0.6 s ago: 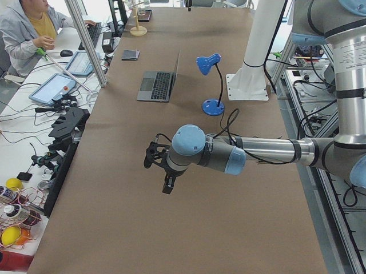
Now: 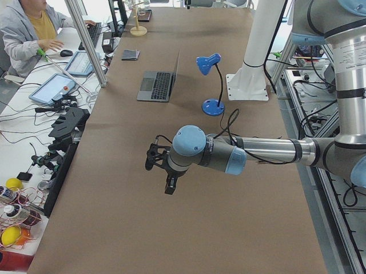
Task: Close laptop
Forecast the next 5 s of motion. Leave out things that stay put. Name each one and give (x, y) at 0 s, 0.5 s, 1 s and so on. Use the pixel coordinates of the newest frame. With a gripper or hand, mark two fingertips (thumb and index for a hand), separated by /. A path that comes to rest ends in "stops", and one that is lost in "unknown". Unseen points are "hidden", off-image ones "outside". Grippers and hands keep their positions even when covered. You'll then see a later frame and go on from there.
left gripper: (168, 194)/(170, 192) (172, 193)/(174, 191) (176, 191)/(178, 190) (177, 182)/(179, 181) (174, 166)/(176, 165) (174, 135)/(176, 133) (176, 105)/(177, 103) (180, 94)/(181, 93) (183, 84)/(185, 82) (182, 79)/(183, 78) (178, 79)/(179, 78)
right gripper: (188, 9)/(189, 9) (188, 8)/(190, 8) (189, 8)/(190, 8) (188, 9)/(189, 9) (187, 10)/(188, 10) (186, 23)/(188, 23) (186, 36)/(188, 36) (187, 41)/(189, 41) (189, 46)/(191, 46) (186, 48)/(188, 48) (181, 49)/(183, 49)
hand on the left: (58, 42)/(64, 45) (60, 45)/(66, 47) (61, 48)/(68, 50) stops

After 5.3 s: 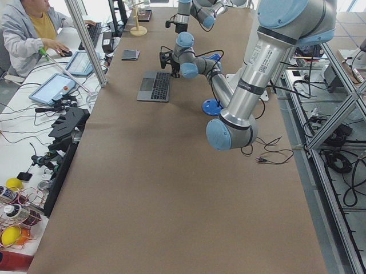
left gripper: (175, 78)/(176, 77) (167, 79)/(169, 78) (159, 81)/(161, 80) (152, 83)/(153, 82) (145, 88)/(147, 87) (149, 92)/(151, 91) (154, 95)/(156, 95) (162, 116)/(164, 115) (173, 163)/(175, 162) (171, 174)/(172, 173) (168, 185)/(170, 184)
right gripper: (178, 50)/(180, 50) (169, 52)/(171, 52) (160, 54)/(161, 54) (151, 58)/(153, 58) (146, 63)/(147, 63) (150, 48)/(152, 48) (155, 32)/(157, 32) (158, 21)/(160, 21) outside outside outside

